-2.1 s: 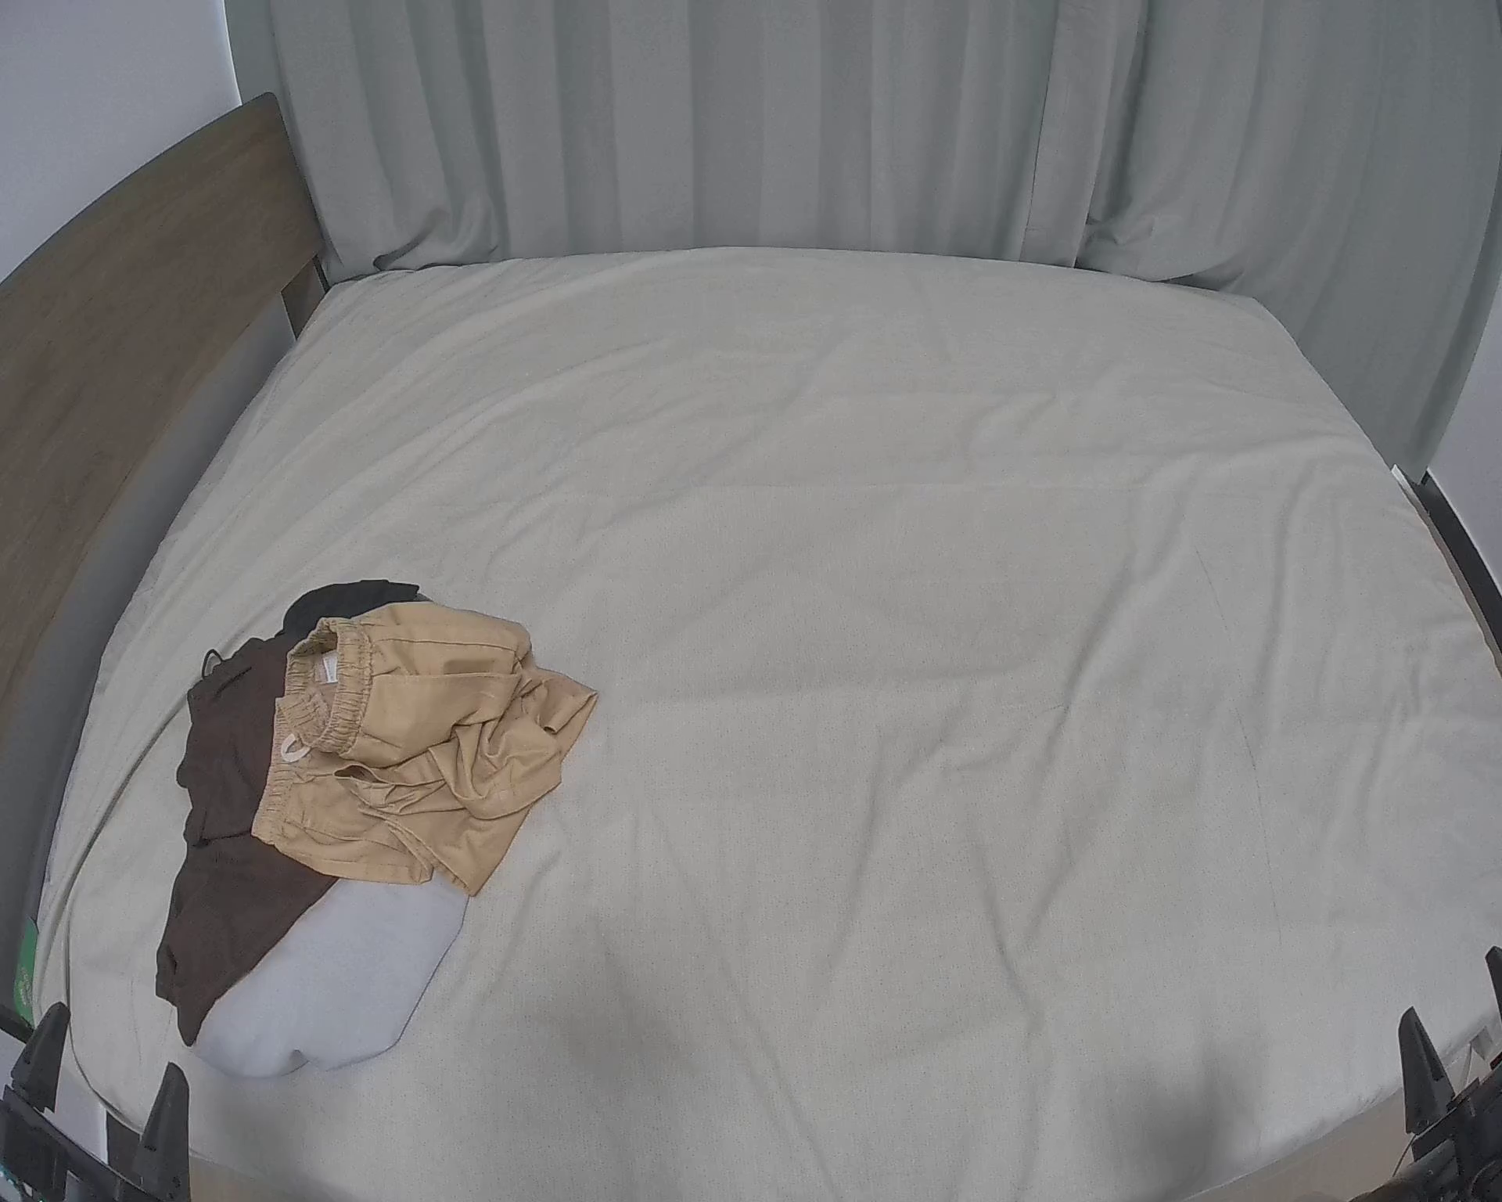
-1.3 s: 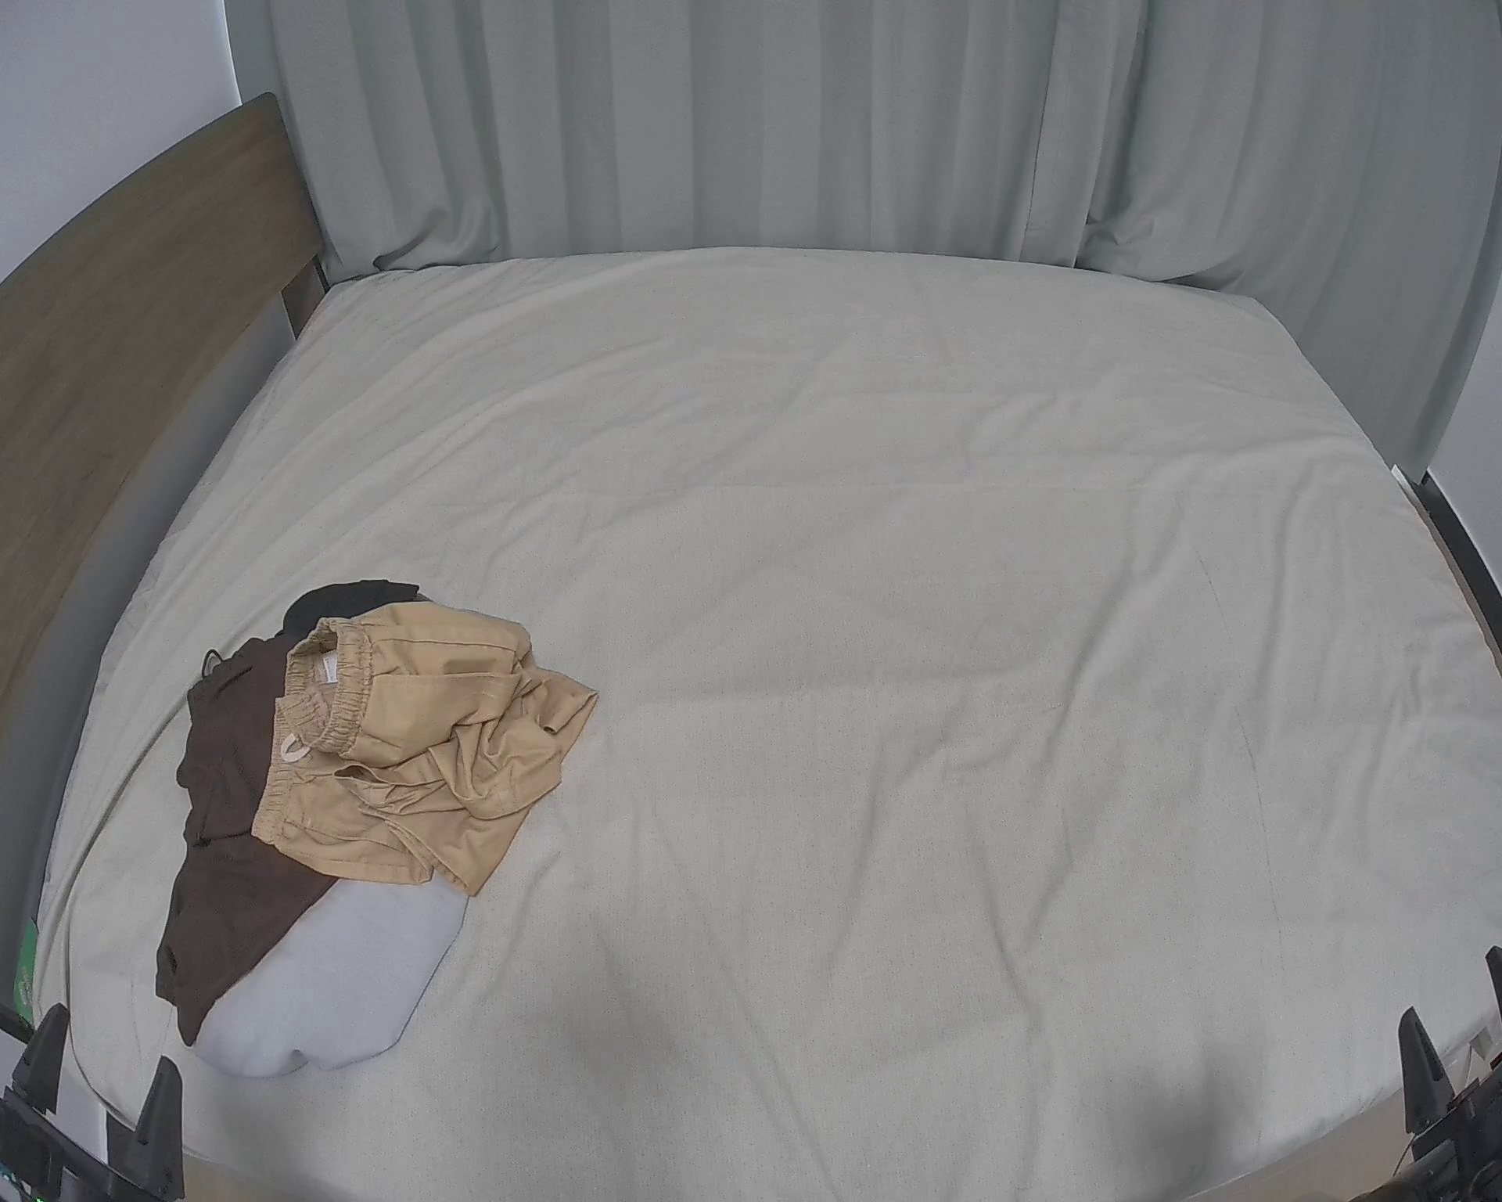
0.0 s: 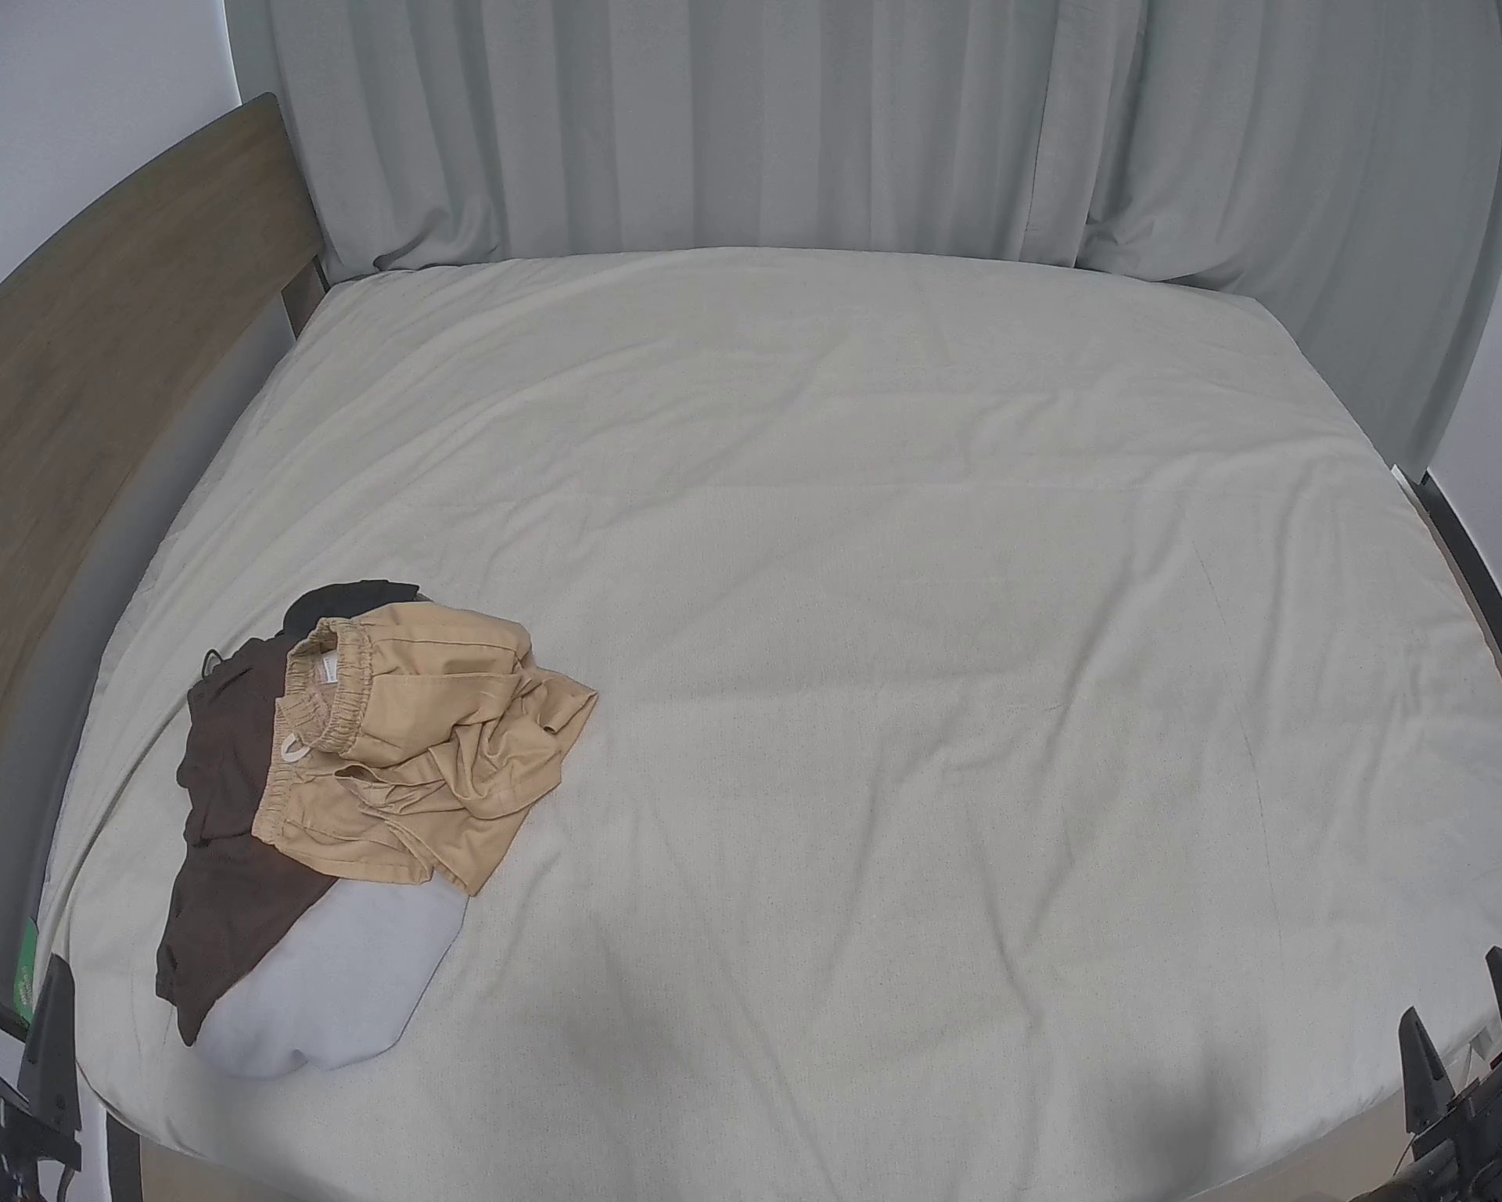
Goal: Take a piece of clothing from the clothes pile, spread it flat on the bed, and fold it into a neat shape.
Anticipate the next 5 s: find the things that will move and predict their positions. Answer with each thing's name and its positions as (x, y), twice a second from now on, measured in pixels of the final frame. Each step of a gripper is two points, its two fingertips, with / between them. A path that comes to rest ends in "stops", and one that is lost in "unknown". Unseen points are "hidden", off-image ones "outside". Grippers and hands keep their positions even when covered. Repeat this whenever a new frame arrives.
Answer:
robot's left gripper: outside/(62, 960) (21, 891)/(108, 946) (73, 873)/(146, 902) (112, 794)/(192, 797) (165, 774)/(249, 765) (191, 743)/(268, 726) (229, 712)/(305, 694) (287, 698)/(356, 673) (323, 670)/(390, 645) (353, 657)/(420, 633) (365, 671)/(432, 648)

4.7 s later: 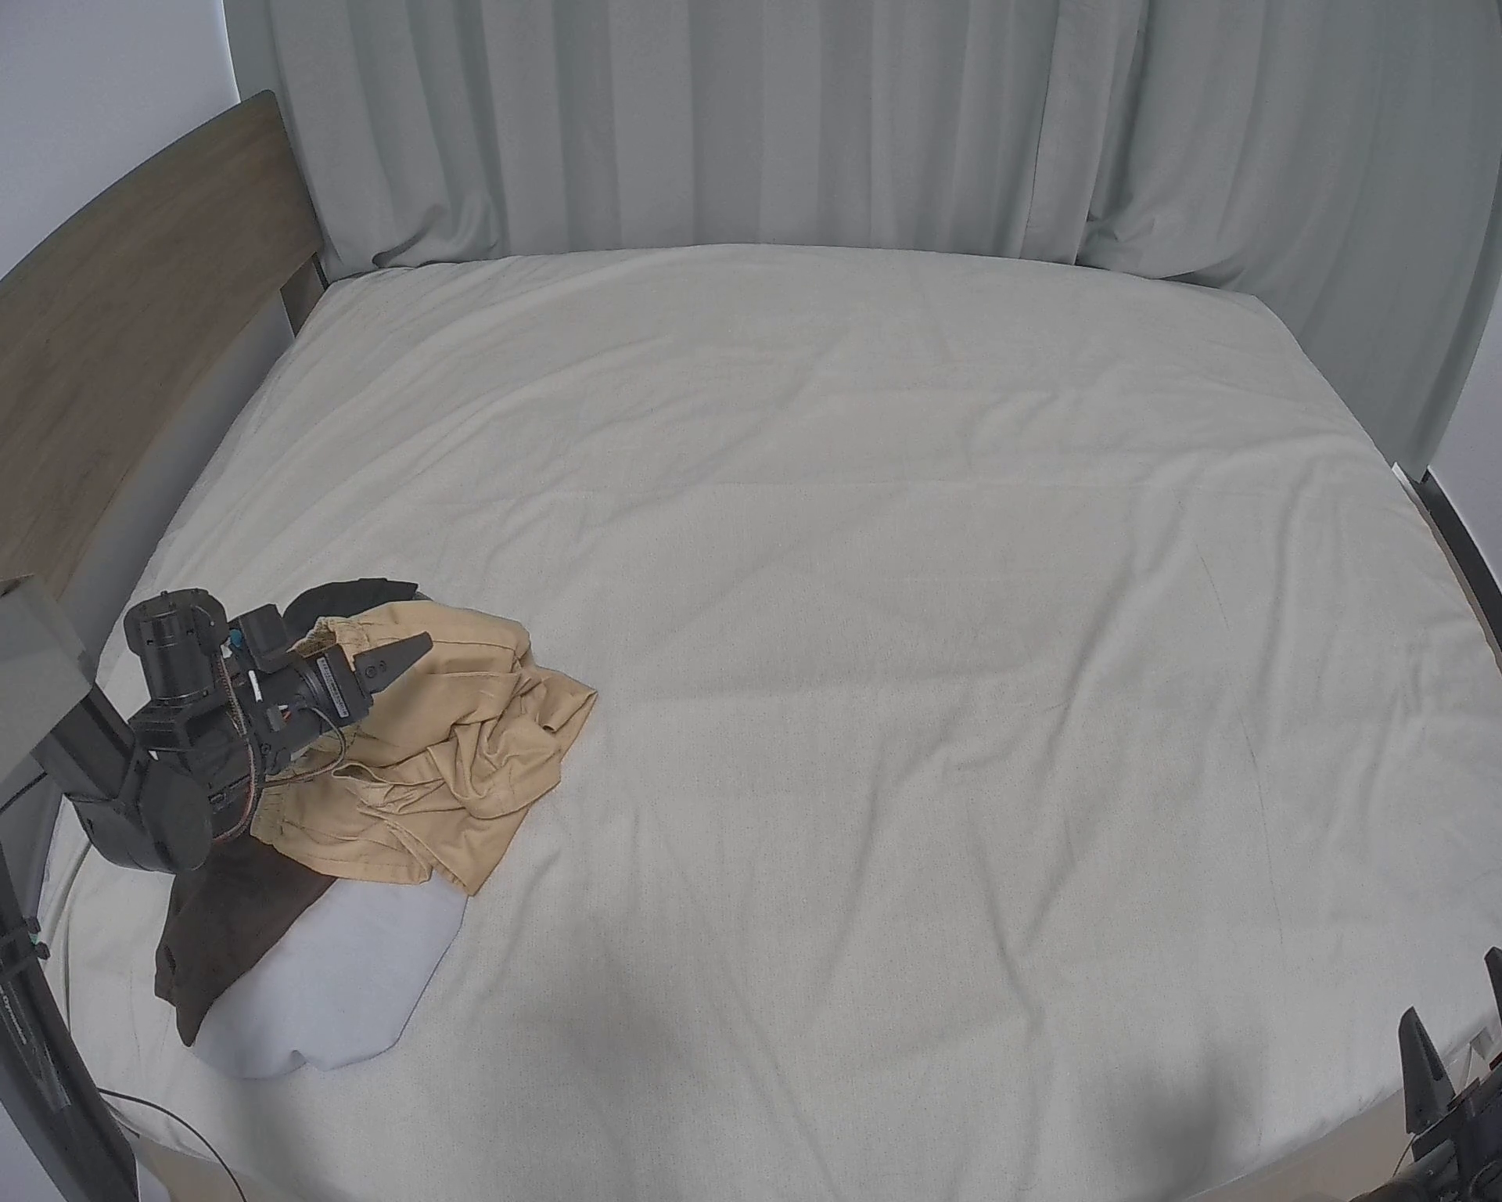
tan drawstring shorts: (418, 749) (419, 750) (421, 751) (423, 748) (425, 746) (431, 743) (444, 740) (526, 767) (536, 798) (670, 864) (1014, 928)
robot's left gripper: (362, 669)/(429, 646) (375, 668)/(423, 652) (393, 671)/(397, 669) (372, 653)/(375, 651) (368, 655)/(371, 653) (362, 634)/(364, 630) (358, 580)/(359, 574) (341, 484)/(340, 476) (370, 547)/(370, 540) (739, 773)/(745, 771) (1213, 583)/(1222, 575)

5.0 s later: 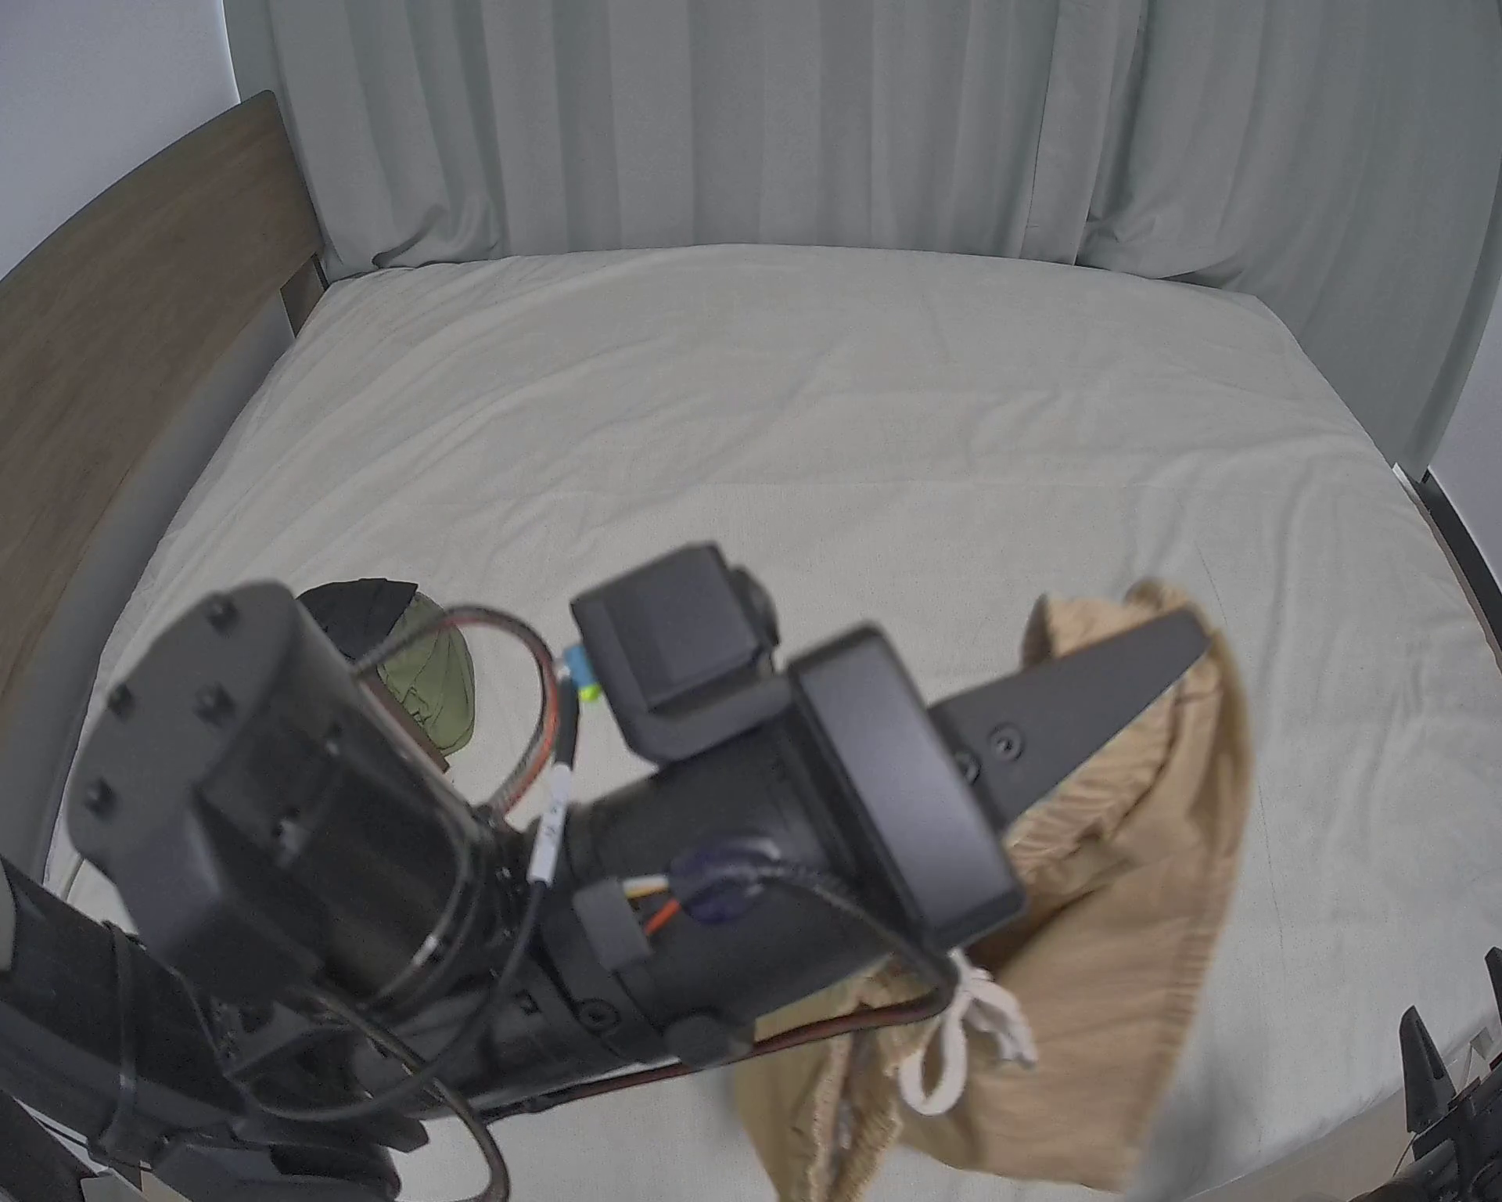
tan drawstring shorts: (1014, 930) (1021, 904) (947, 918) (874, 932) (859, 934) stops
robot's left gripper: (1188, 629)/(1197, 621) (989, 583)/(996, 577) (696, 744)/(701, 743) (548, 703)/(553, 702) (544, 713)/(549, 712) (547, 723)/(551, 722) (549, 726)/(554, 725) (548, 727)/(553, 726) (552, 729)/(557, 728) (550, 723)/(555, 722) (547, 713)/(552, 713)
robot's right gripper: (1412, 1008)/(1491, 951) (1412, 1008)/(1491, 951) (1412, 1008)/(1491, 951) (1412, 1008)/(1491, 951) (1411, 1010)/(1491, 951) (1407, 1014)/(1489, 950) (1402, 1020)/(1487, 950) (1451, 978)/outside (1492, 849)/outside (1356, 858)/(1413, 780) (1252, 859)/(1310, 797)

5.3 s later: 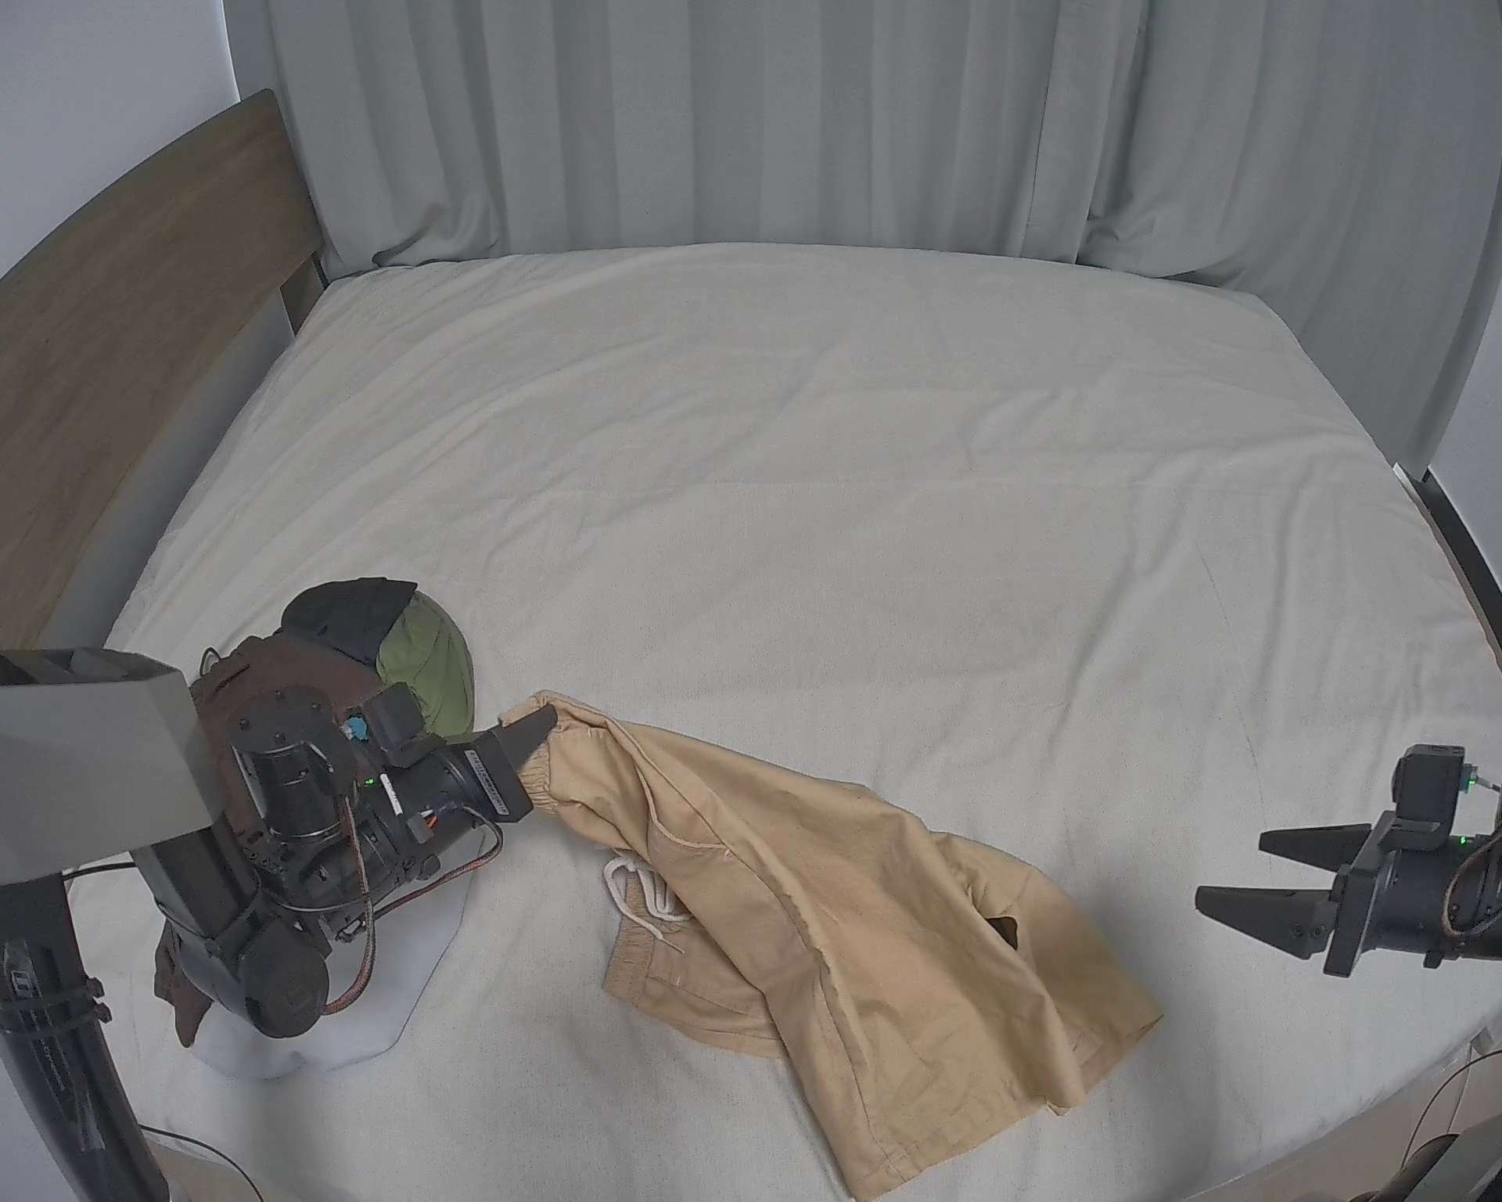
tan drawstring shorts: (859, 937) (859, 939) (859, 939) (859, 939) (859, 939) (854, 933) (839, 904) (852, 887) stops
robot's right gripper: (1200, 890)/(1263, 836) (1115, 944)/(1182, 906) (1059, 973)/(1131, 938) (1010, 1006)/(1086, 970) (997, 1017)/(1064, 984) (1035, 993)/(1038, 992) (1090, 841)/(1093, 840) (1114, 776)/(1117, 776) (1086, 778)/(1142, 776) (1068, 838)/(1139, 812) (1038, 954)/(1109, 912)

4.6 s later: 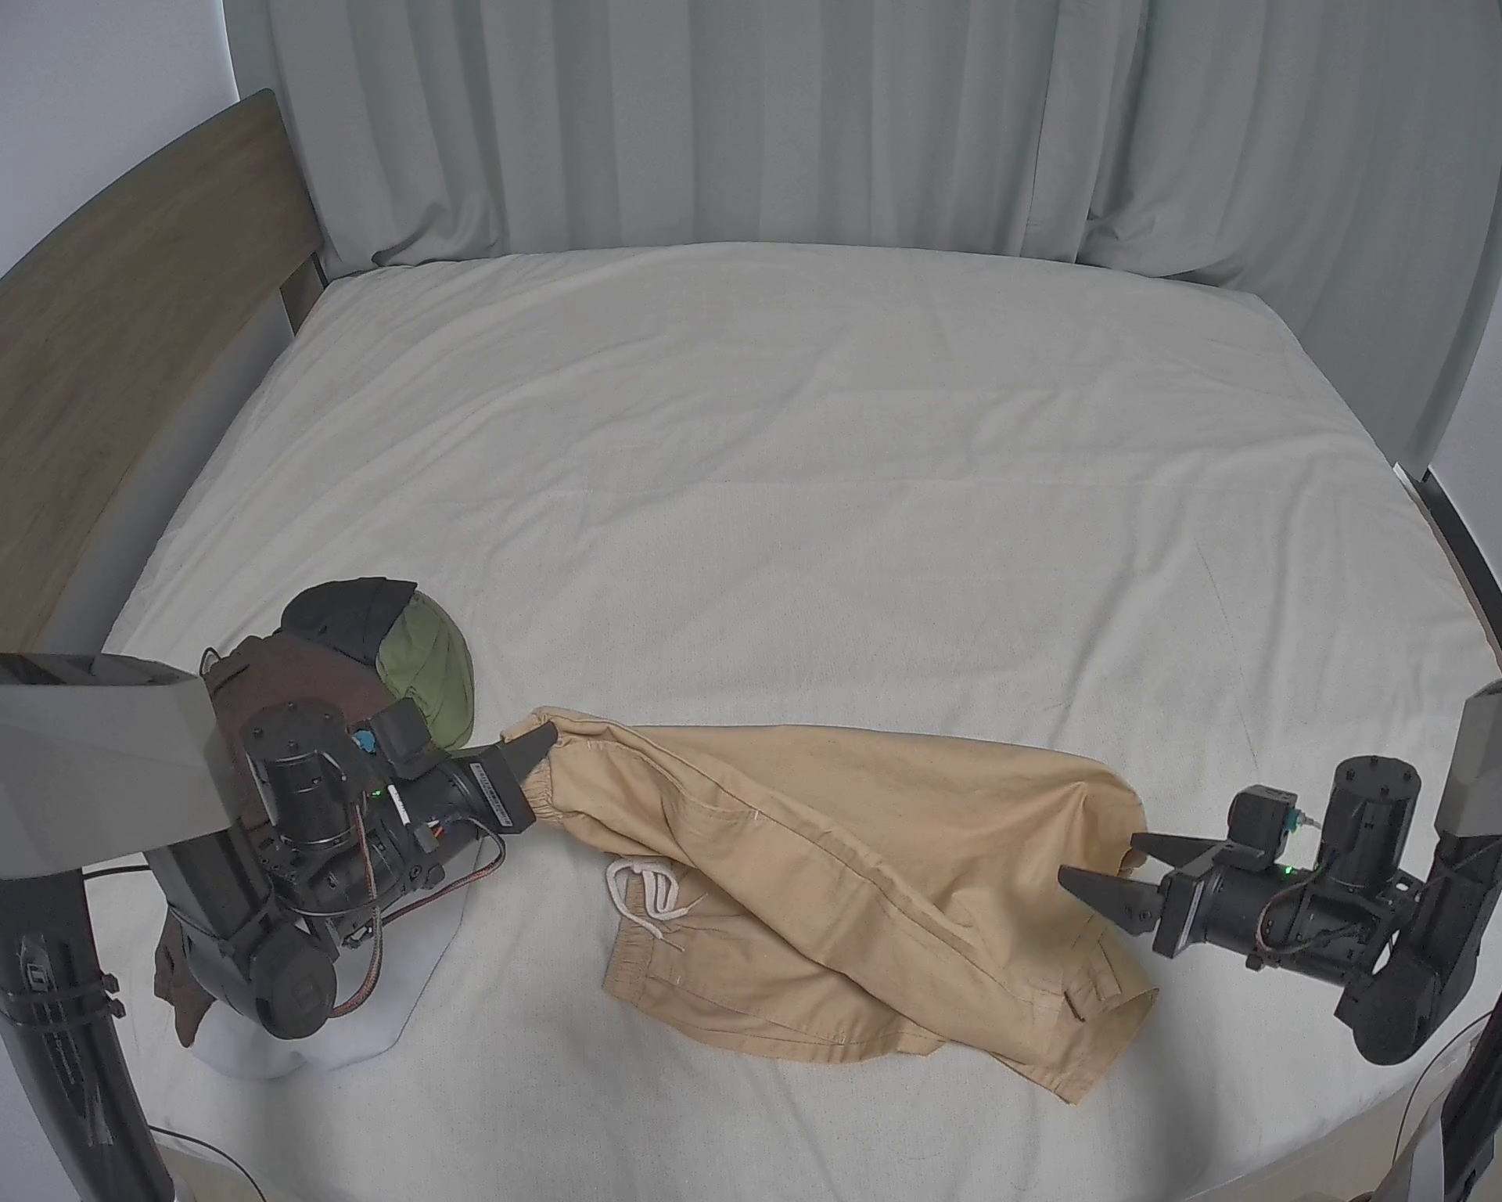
robot's left gripper: (549, 734)/(553, 734) (547, 734)/(552, 733) (548, 737)/(553, 736) (548, 736)/(552, 735) (547, 735)/(552, 734) (539, 730)/(544, 729) (518, 719)/(522, 718) stops
robot's right gripper: (1064, 866)/(1135, 834) (1033, 966)/(1105, 925) (1014, 1012)/(1083, 982) (991, 1009)/(1058, 999) (1019, 976)/(1035, 975) (1060, 904)/(1062, 904) (1119, 840)/(1121, 840) (1067, 870)/(1100, 874) (1017, 893)/(1064, 893) (984, 886)/(1038, 881) (1015, 865)/(1017, 865)

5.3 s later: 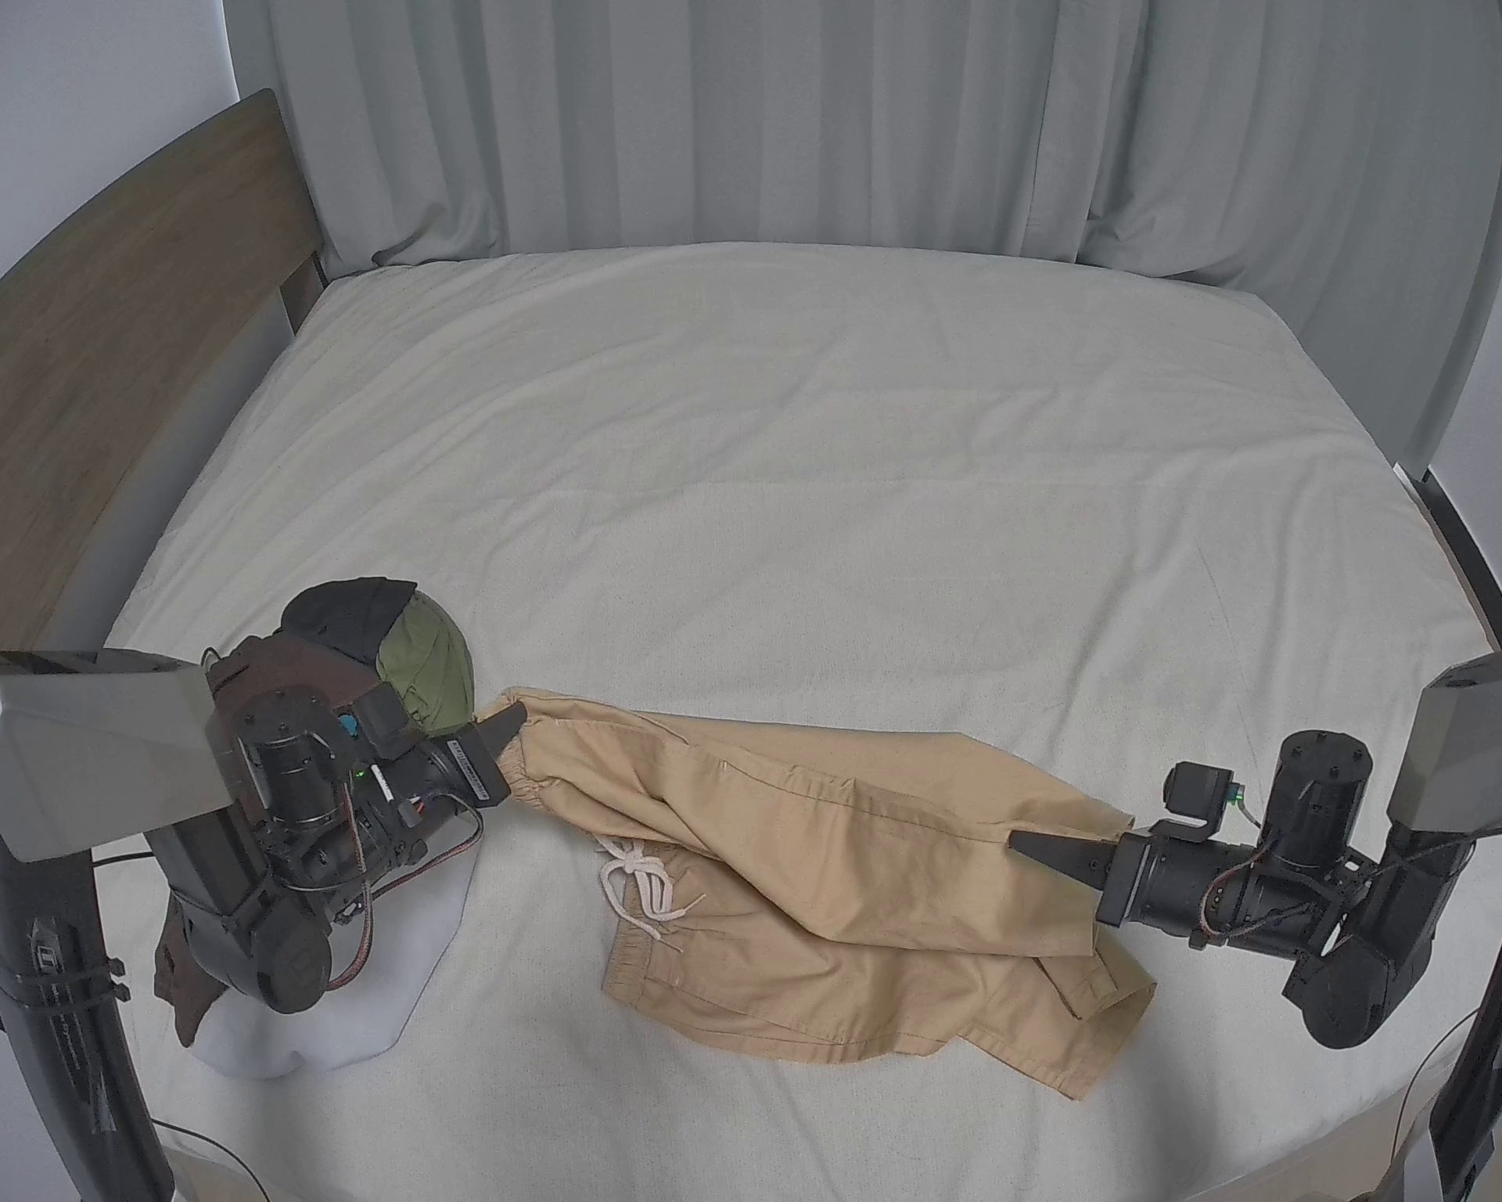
tan drawstring shorts: (829, 883) (817, 873) (793, 862) (774, 855) (772, 848) (779, 841) (786, 834) (791, 826) (795, 816) stops
robot's left gripper: (516, 714)/(521, 712) (496, 686)/(500, 685) (469, 656)/(473, 655) (441, 657)/(445, 657) (445, 650)/(449, 650) (469, 654)/(474, 654) (476, 654)/(480, 654) (472, 634)/(477, 634) (469, 624)/(474, 625) (467, 617)/(472, 617) (459, 610)/(463, 610)
robot's right gripper: (1014, 834)/(1016, 834) (1022, 777)/(1024, 777) (1025, 757)/(1028, 757) (1027, 730)/(1029, 730) (1032, 709)/(1034, 709) (1058, 678)/(1061, 677) (1070, 666)/(1072, 666) (1078, 660)/(1080, 660) (1099, 639)/(1101, 639) (1113, 634)/(1116, 635) (1113, 649)/(1115, 649)

